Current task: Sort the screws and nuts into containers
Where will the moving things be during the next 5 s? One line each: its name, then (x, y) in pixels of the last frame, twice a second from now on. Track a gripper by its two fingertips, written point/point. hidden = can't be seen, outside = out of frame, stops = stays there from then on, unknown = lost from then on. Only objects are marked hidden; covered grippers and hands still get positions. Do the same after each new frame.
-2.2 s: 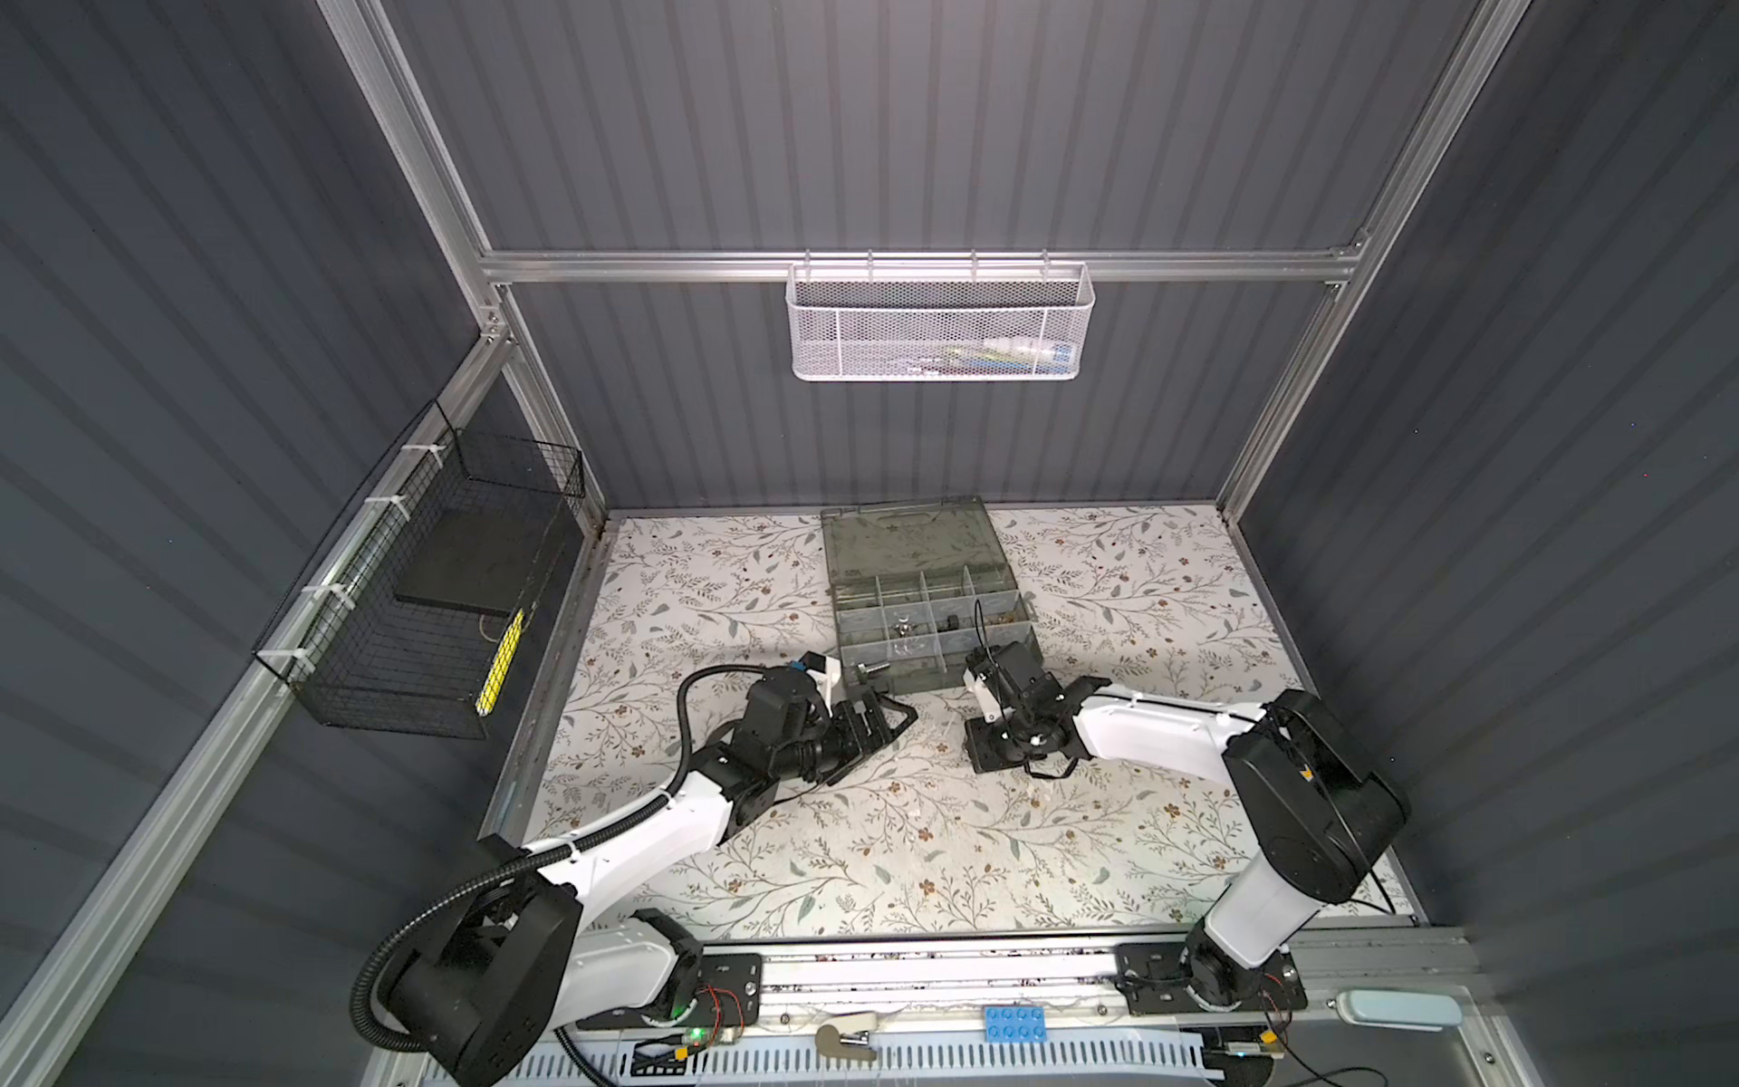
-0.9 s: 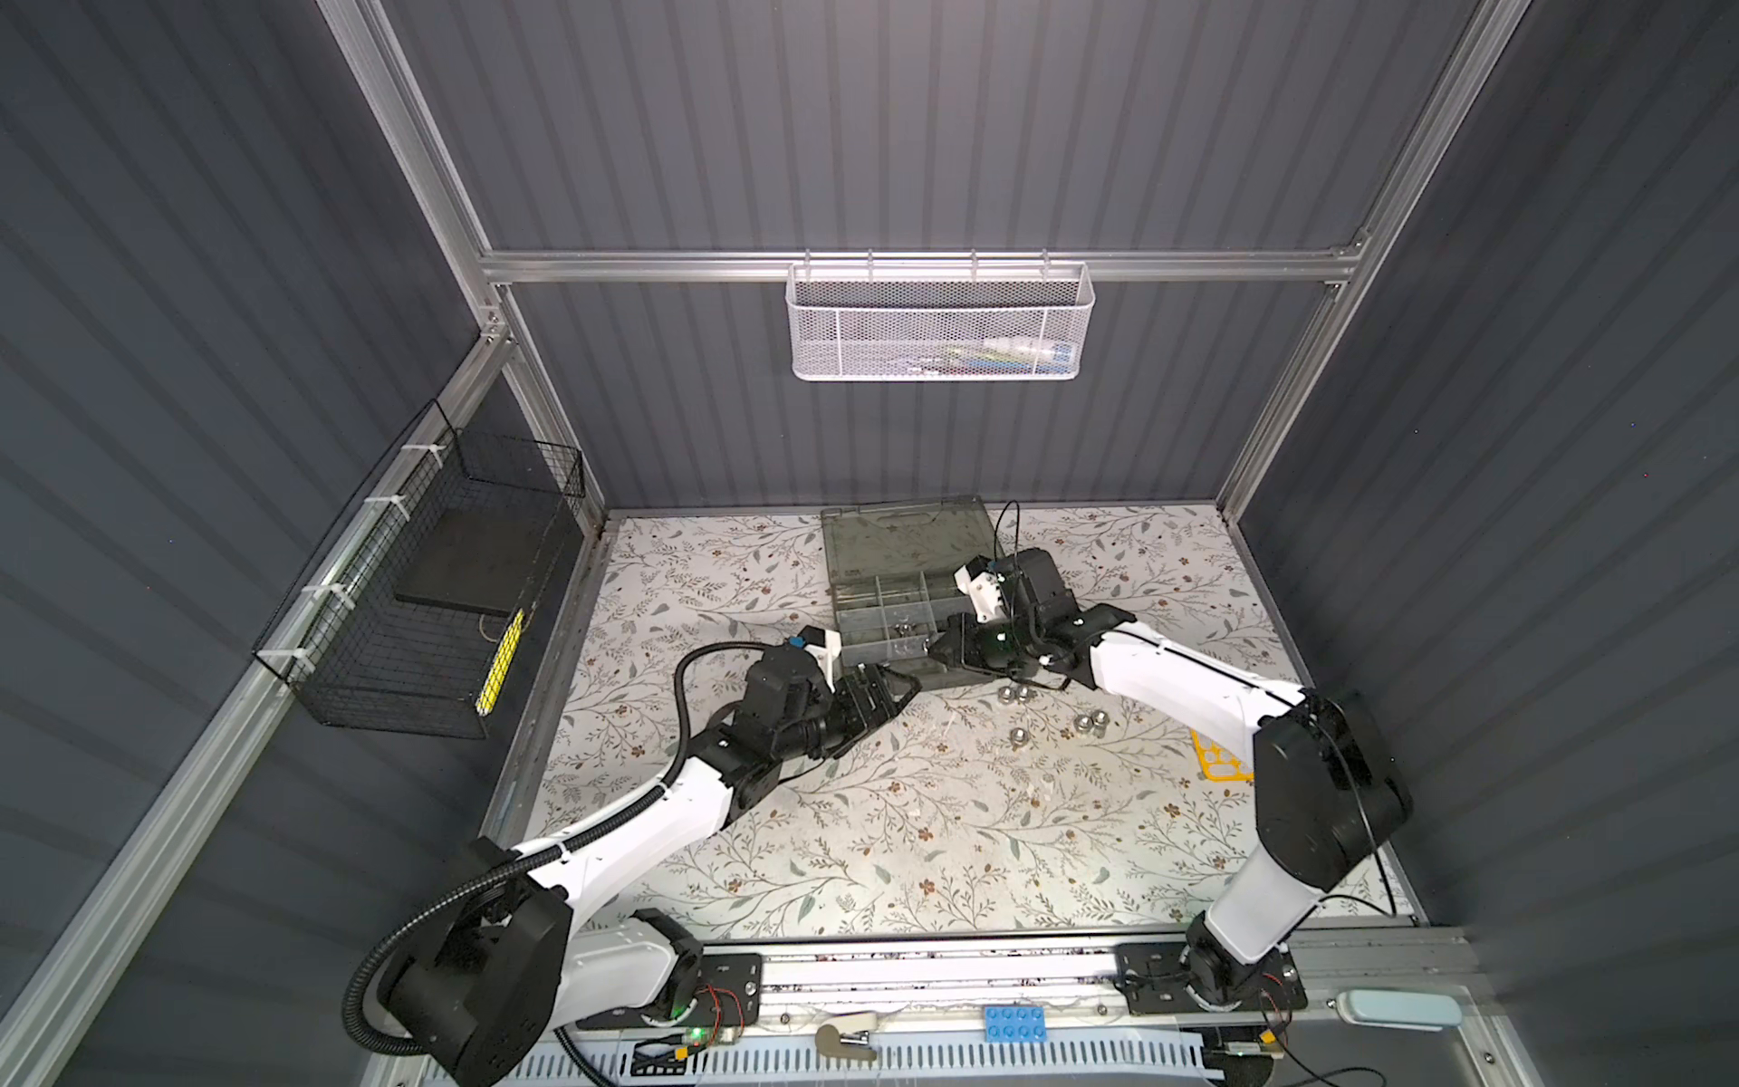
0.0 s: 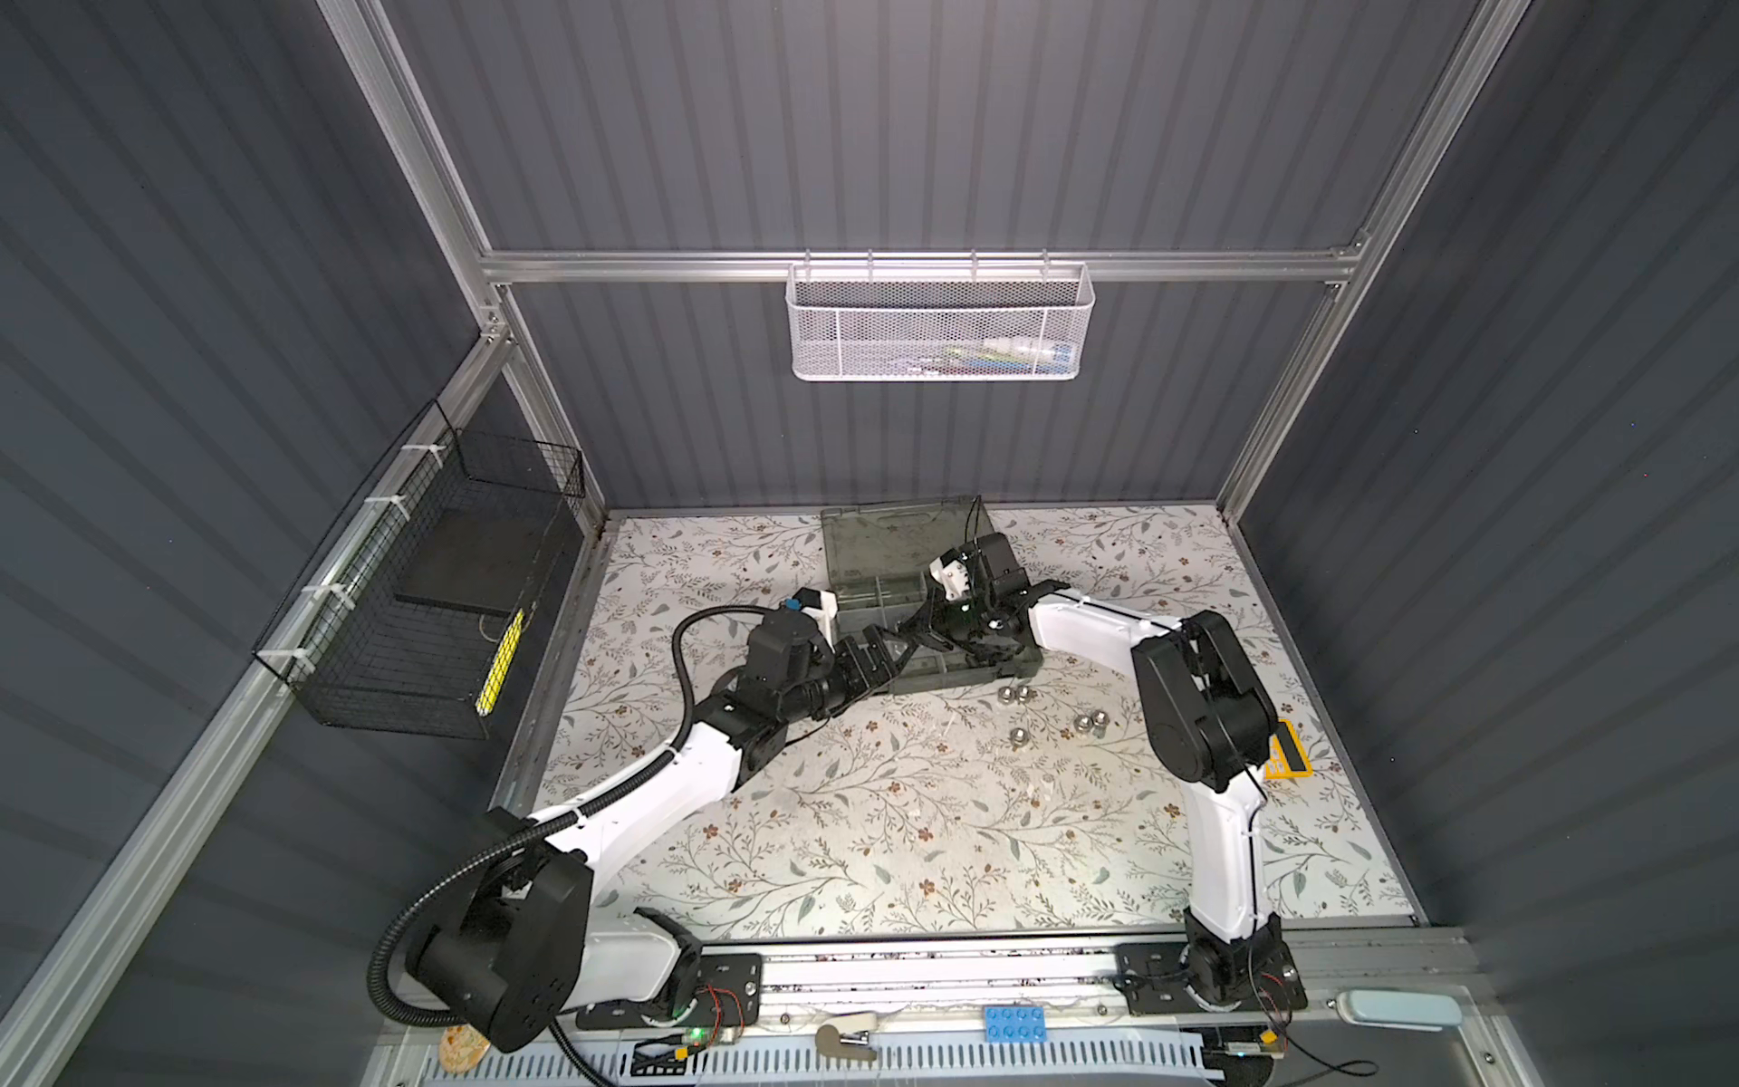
robot's left gripper: (873, 673)/(915, 643) (873, 675)/(916, 646) (871, 678)/(916, 649) (873, 682)/(917, 653) (876, 683)/(921, 654) (903, 690)/(950, 665) (955, 711)/(1014, 698) (993, 737)/(1044, 741) (993, 732)/(1036, 745) (1000, 728)/(1033, 746) (1012, 738)/(1034, 754)
robot's right gripper: (899, 633)/(901, 634) (900, 626)/(904, 629) (903, 624)/(908, 628) (906, 620)/(916, 626) (914, 601)/(928, 608) (946, 616)/(966, 624) (1017, 646)/(1057, 666) (1104, 663)/(1152, 700) (1112, 678)/(1156, 719) stops

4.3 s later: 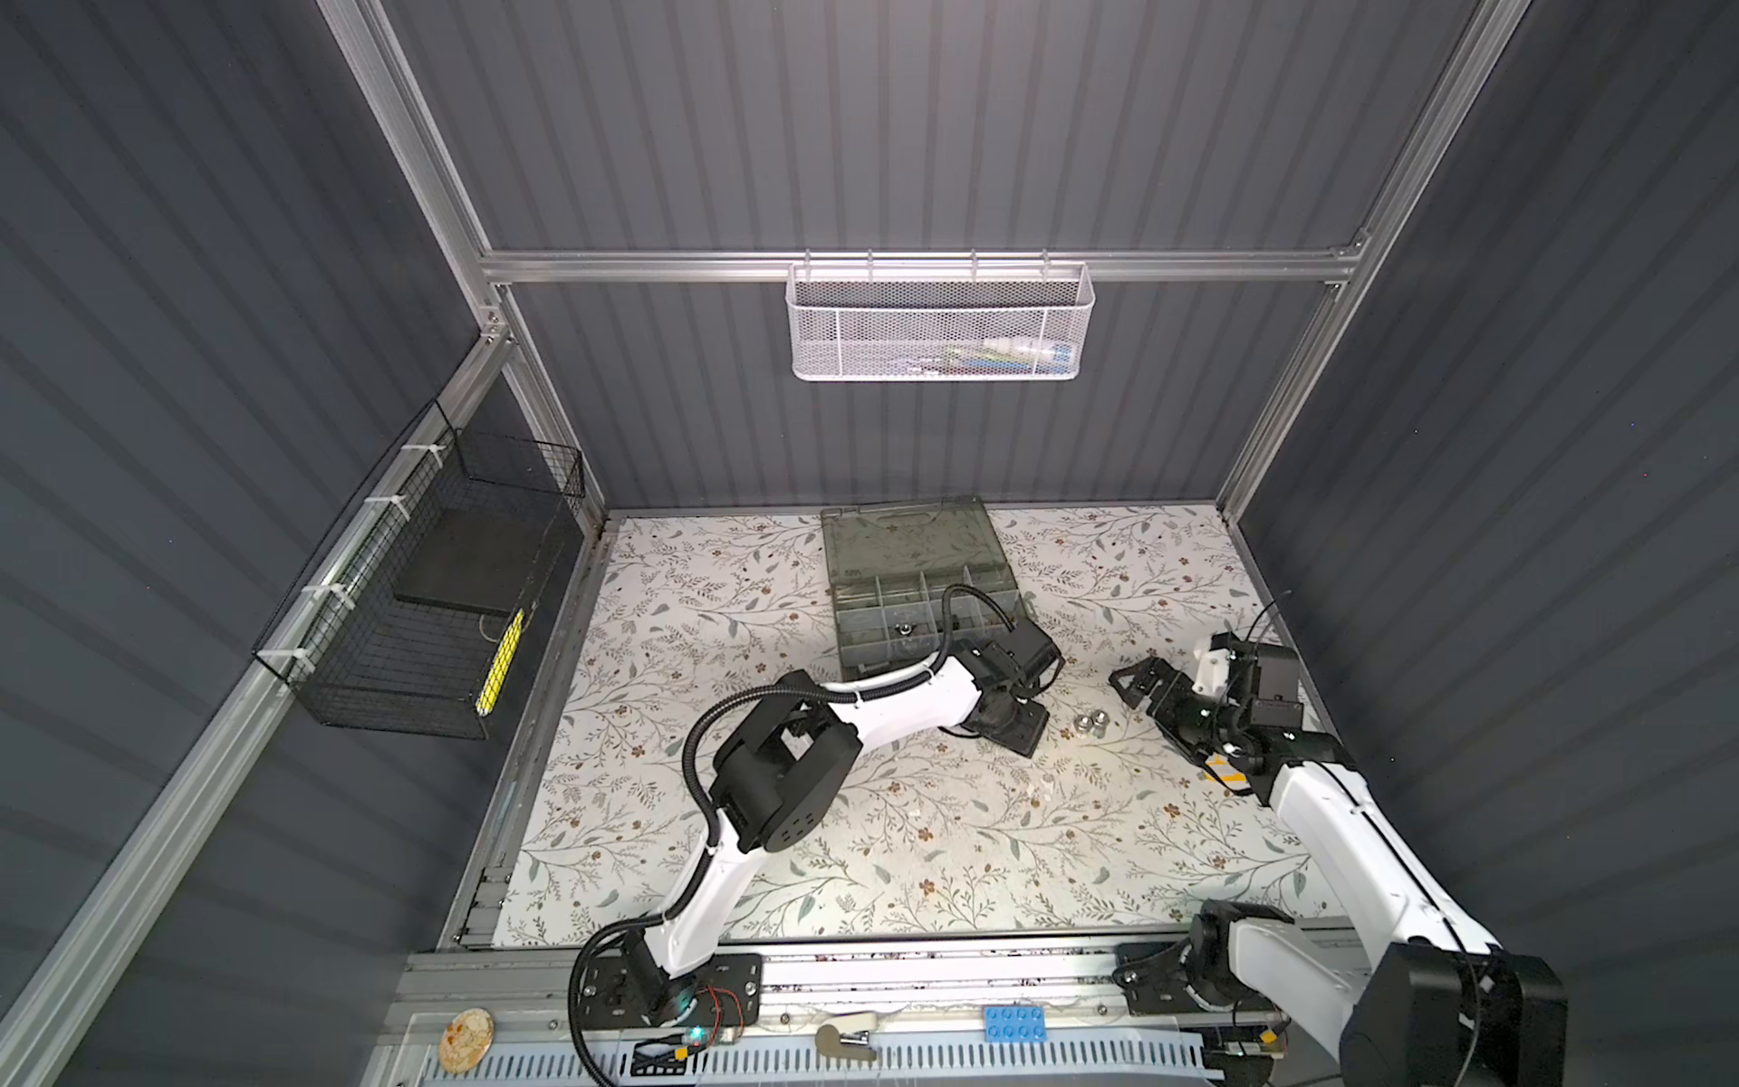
robot's left gripper: (998, 726)/(1035, 743) (1008, 736)/(1035, 754) (1010, 736)/(1028, 750) (1017, 737)/(1030, 747) (1017, 737)/(1031, 744) (1001, 723)/(1015, 729) (985, 683)/(999, 686) (929, 639)/(942, 640) (859, 613)/(872, 610) (856, 634)/(875, 631) (846, 629)/(882, 623)
robot's right gripper: (1113, 677)/(1156, 719) (1111, 681)/(1153, 723) (1111, 682)/(1153, 725) (1111, 685)/(1153, 728) (1108, 683)/(1148, 726) (1104, 679)/(1142, 723) (1079, 678)/(1118, 716) (1010, 658)/(1056, 682) (954, 651)/(1003, 666) stops

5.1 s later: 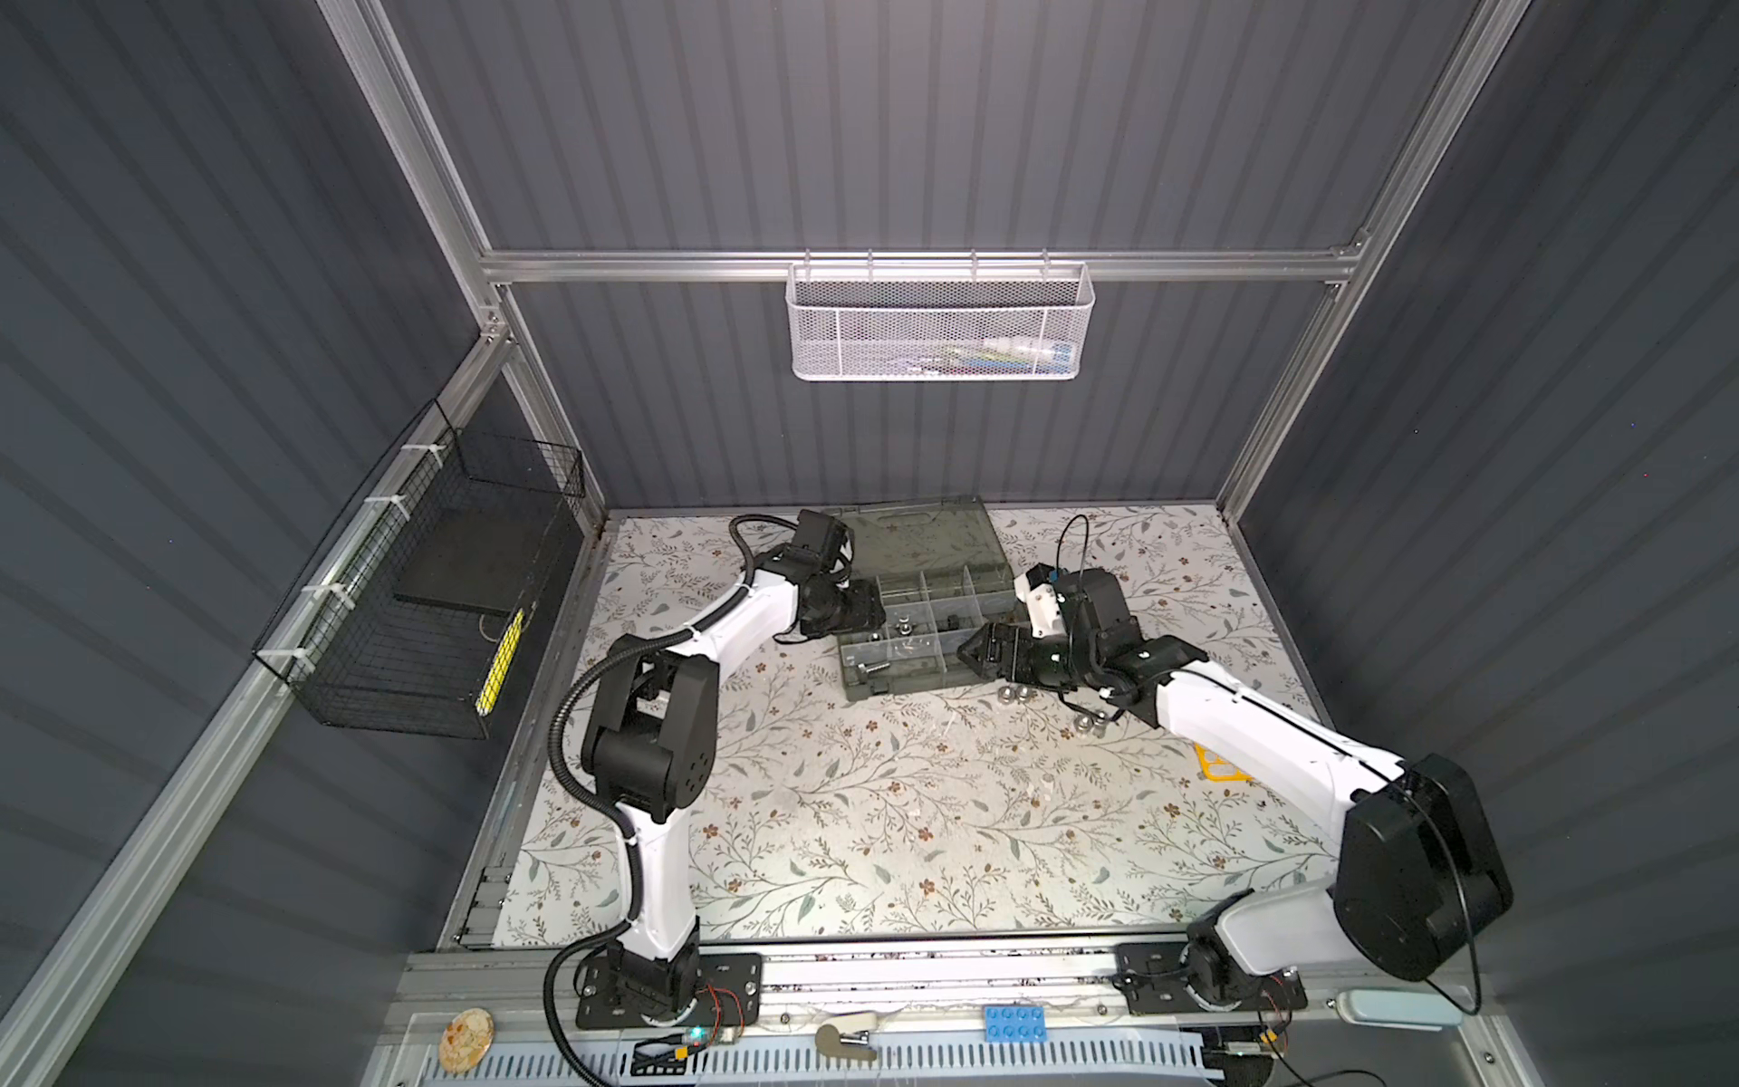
robot's left gripper: (843, 623)/(882, 617) (842, 604)/(901, 595) (919, 671)/(977, 670) (967, 692)/(1024, 695) (977, 701)/(1033, 704) (985, 699)/(1040, 703) (986, 702)/(1041, 708) (986, 703)/(1041, 709) (986, 704)/(1041, 709) (981, 687)/(1036, 693) (912, 647)/(963, 640)
robot's right gripper: (959, 653)/(1010, 663) (997, 665)/(1059, 670) (1057, 678)/(1126, 690) (1086, 711)/(1142, 732) (1087, 711)/(1127, 727) (1092, 715)/(1121, 727) (1099, 721)/(1123, 729) (1099, 723)/(1117, 729) (1102, 714)/(1118, 718) (1084, 693)/(1100, 697) (1013, 623)/(1027, 626)

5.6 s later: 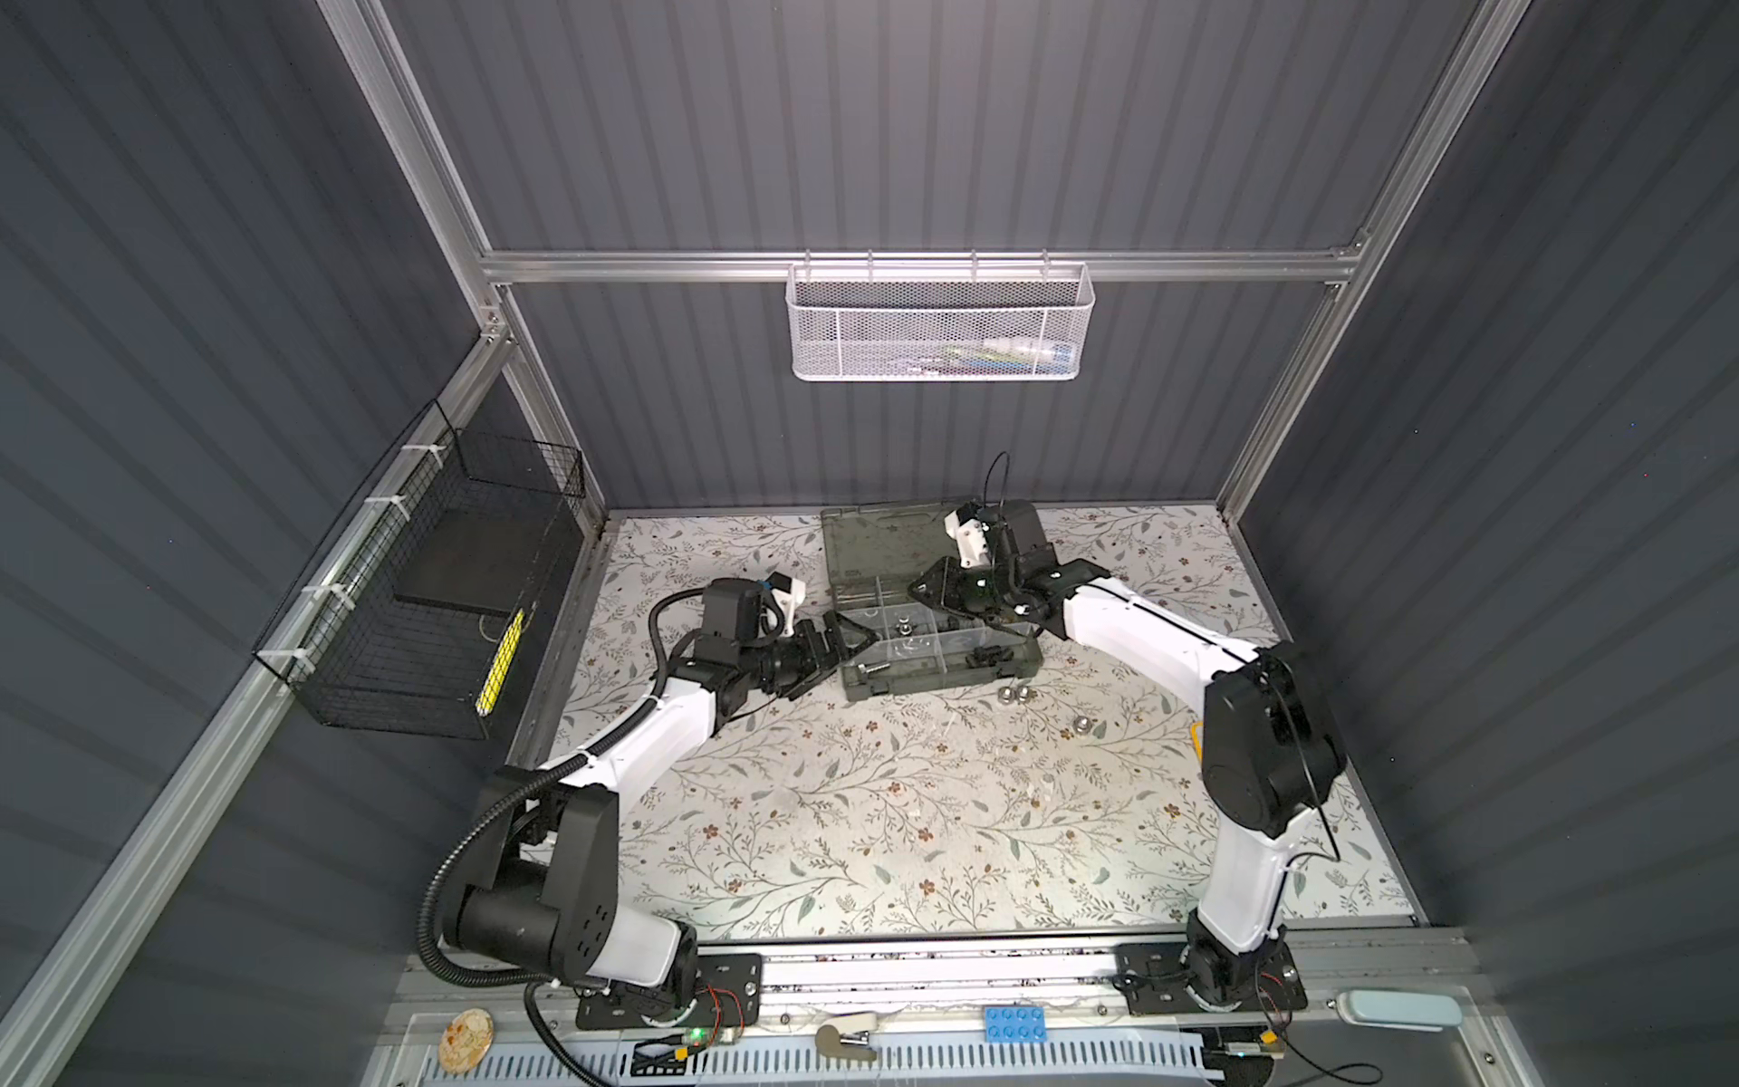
robot's left gripper: (835, 665)/(873, 636) (813, 686)/(841, 649) (814, 688)/(842, 651) (814, 691)/(842, 654) (814, 692)/(842, 654) (813, 695)/(842, 657) (813, 692)/(841, 655) (838, 688)/(875, 659) (912, 693)/(967, 688) (1009, 709)/(1070, 731) (1054, 704)/(1107, 727)
robot's right gripper: (907, 592)/(919, 595) (854, 614)/(865, 619) (846, 626)/(856, 632) (845, 624)/(857, 631) (844, 623)/(858, 631) (843, 617)/(863, 628) (855, 603)/(883, 616) (920, 613)/(967, 631) (1055, 639)/(1102, 668) (1145, 669)/(1187, 712) (1166, 681)/(1190, 731)

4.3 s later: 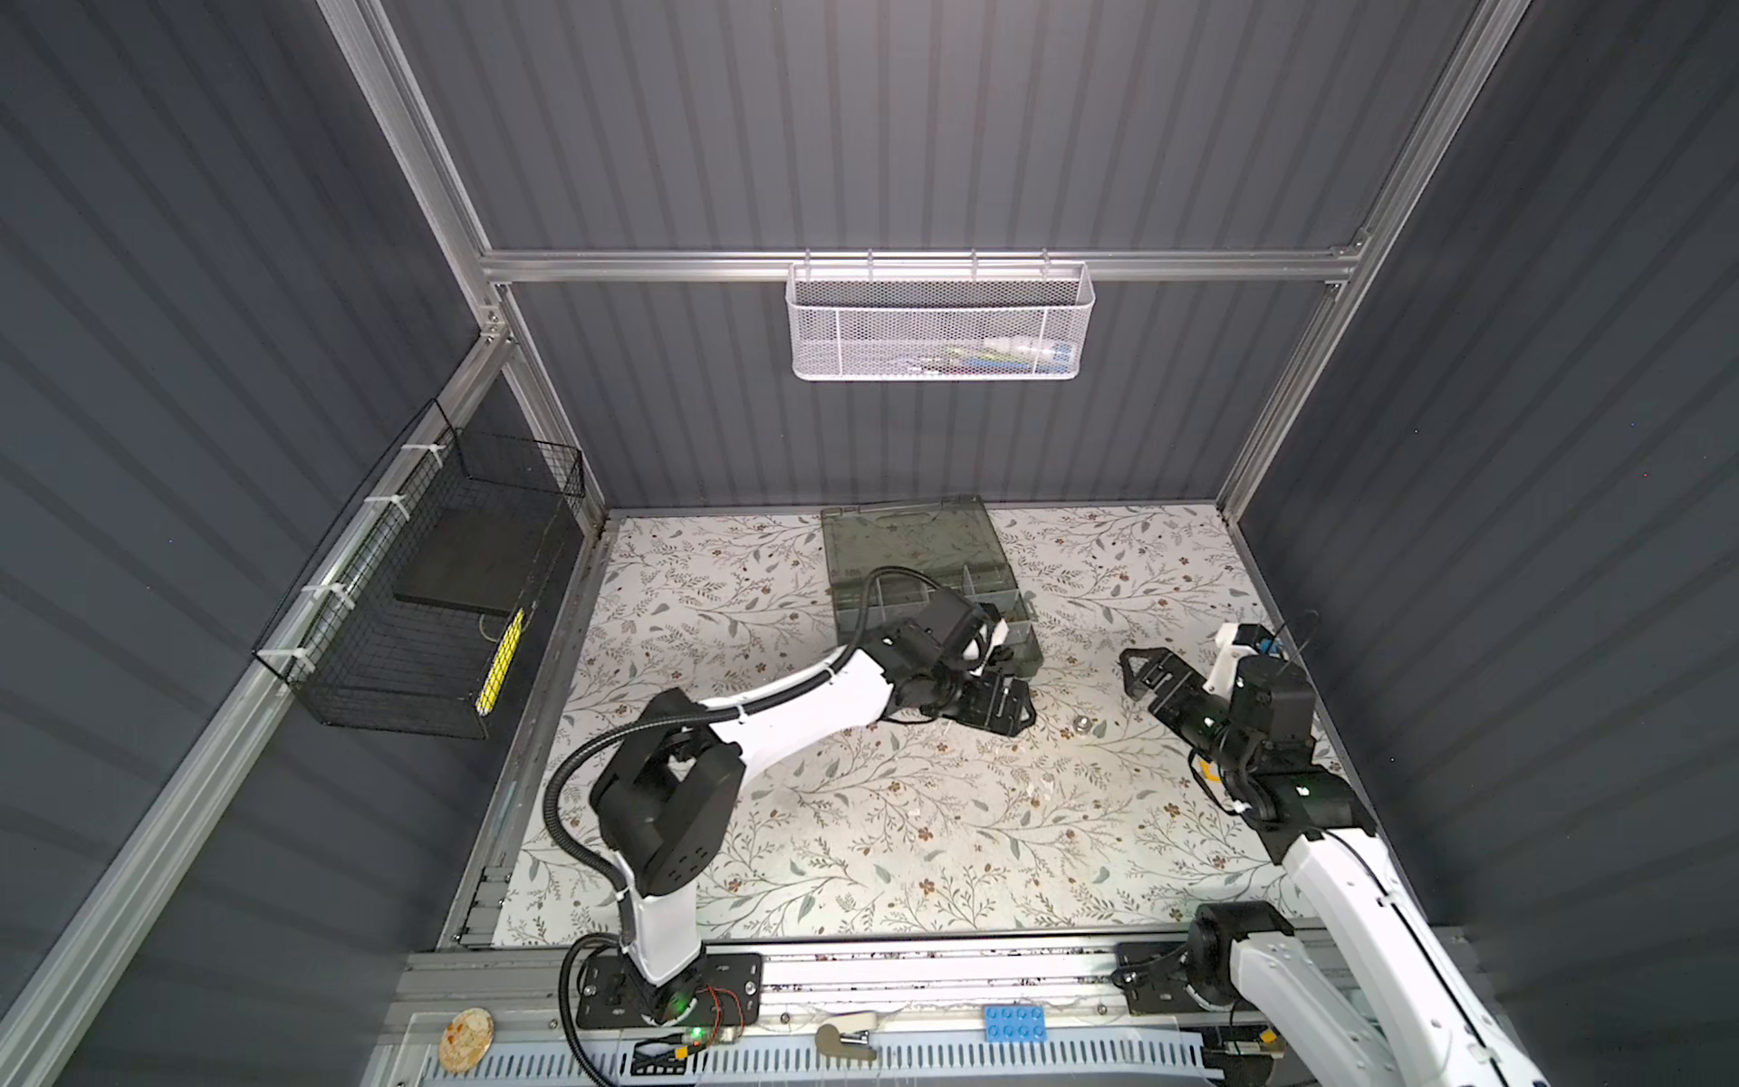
robot's left gripper: (974, 707)/(1035, 721) (1042, 703)/(1102, 729) (1067, 714)/(1106, 734) (1071, 716)/(1095, 731) (1073, 717)/(1087, 728) (1076, 726)/(1089, 736) (1061, 714)/(1075, 721) (1009, 636)/(1024, 640) (930, 600)/(944, 600) (858, 591)/(872, 589) (854, 631)/(867, 629)
robot's right gripper: (1124, 654)/(1170, 692) (1159, 680)/(1190, 728) (1165, 676)/(1185, 725) (1163, 672)/(1179, 722) (1162, 672)/(1176, 721) (1163, 671)/(1176, 721) (1160, 669)/(1172, 718) (1115, 652)/(1135, 690) (1013, 644)/(1046, 665) (941, 646)/(980, 660) (934, 650)/(973, 664)

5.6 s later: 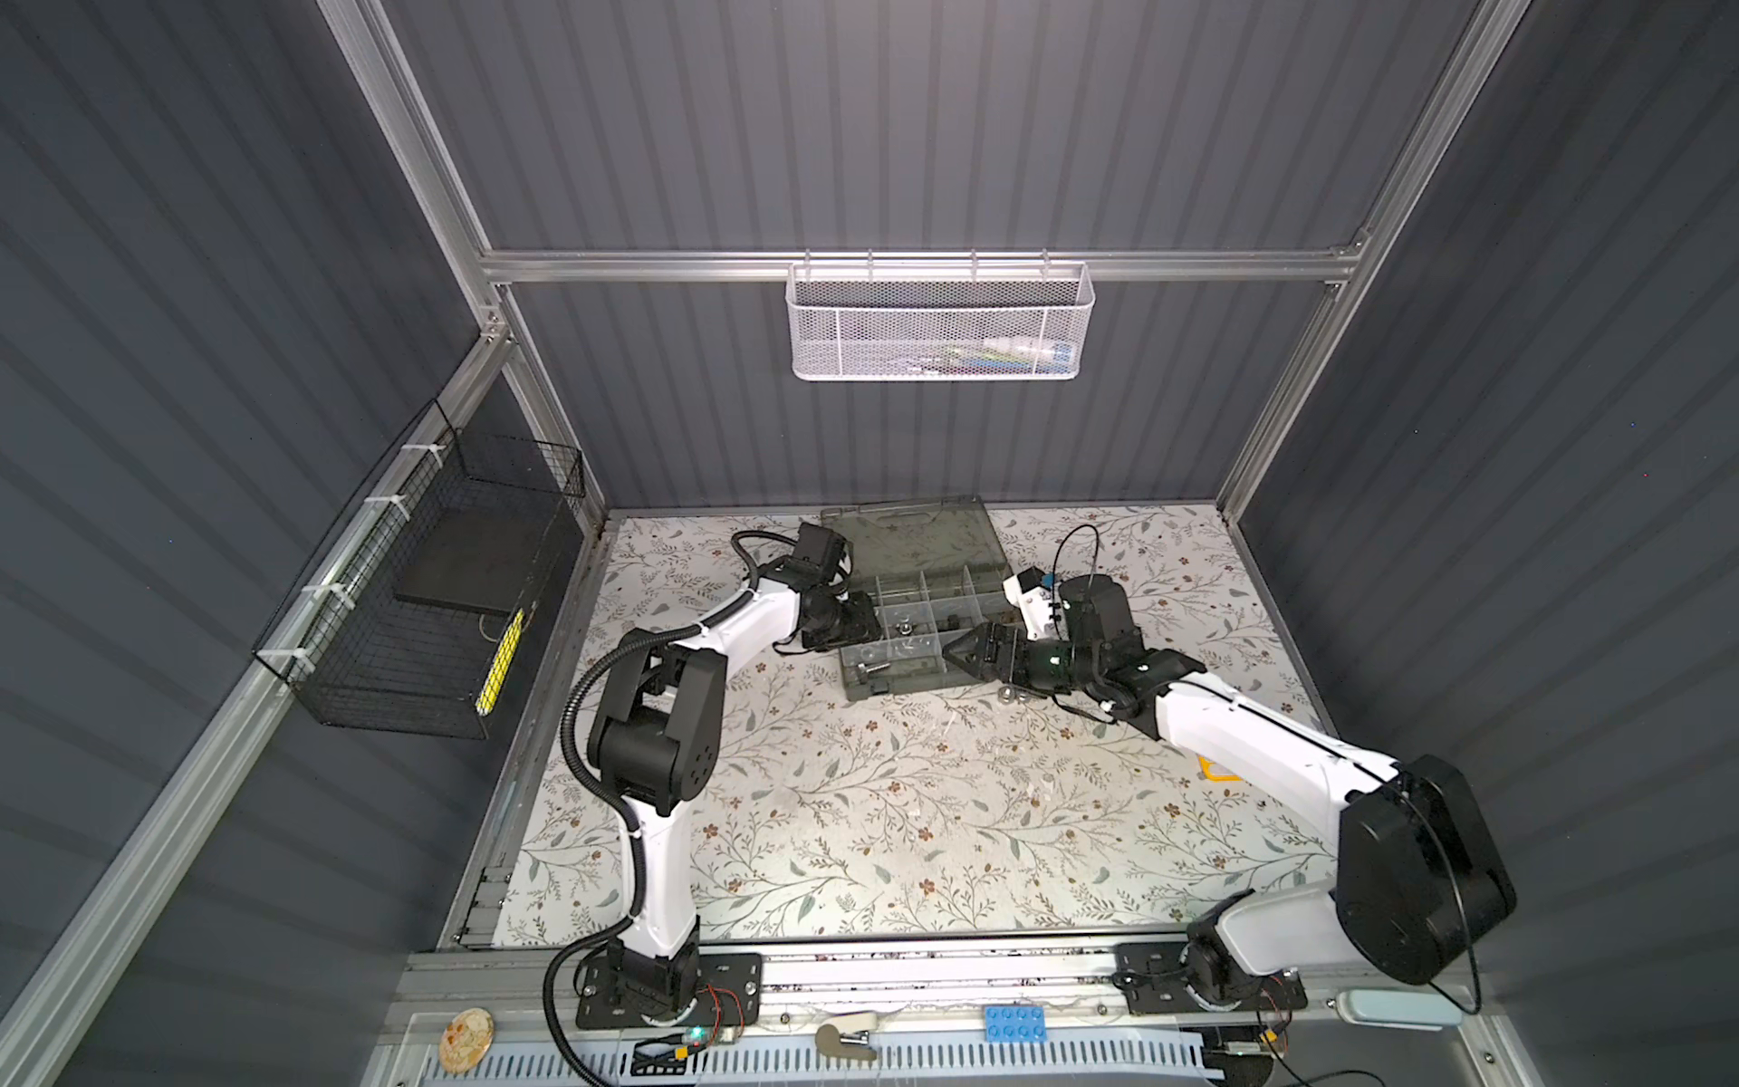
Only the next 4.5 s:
robot's left gripper: (849, 637)/(878, 631) (838, 610)/(894, 598) (908, 675)/(957, 658) (913, 683)/(959, 664) (915, 685)/(961, 664) (916, 688)/(962, 667) (916, 691)/(963, 670) (915, 690)/(962, 669) (897, 671)/(943, 649) (853, 670)/(892, 640)
robot's right gripper: (943, 653)/(984, 668) (982, 666)/(1040, 676) (1015, 706)/(1066, 707) (1020, 707)/(1056, 706) (1017, 699)/(1048, 698) (1013, 693)/(1035, 692) (1014, 693)/(1029, 693) (1009, 678)/(1024, 679) (969, 649)/(982, 653) (921, 615)/(931, 622)

